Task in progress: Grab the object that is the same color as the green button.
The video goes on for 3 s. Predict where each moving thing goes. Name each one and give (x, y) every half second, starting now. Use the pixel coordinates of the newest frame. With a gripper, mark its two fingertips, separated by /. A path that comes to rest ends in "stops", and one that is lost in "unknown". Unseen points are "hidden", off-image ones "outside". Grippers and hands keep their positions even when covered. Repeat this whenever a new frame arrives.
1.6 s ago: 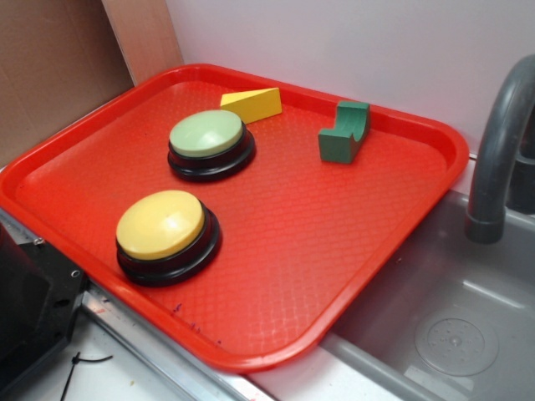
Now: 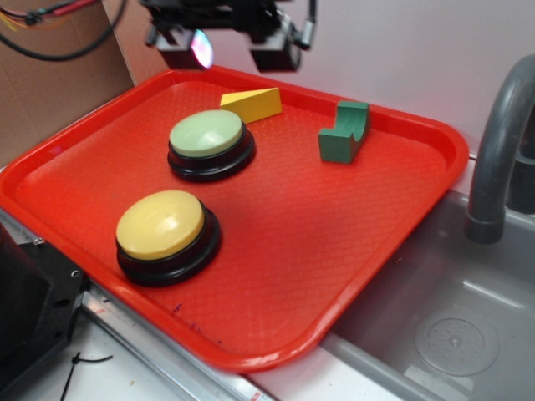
green arch block: (345, 134) (346, 134) (347, 134) (348, 134) (320, 114) (275, 81) (191, 17)
robot's right gripper: (203, 60)/(273, 58) (283, 113)/(349, 109) (322, 133)/(386, 133) (340, 139)/(387, 140) (325, 138)/(369, 142) (276, 90)/(320, 97) (199, 25)/(238, 31)

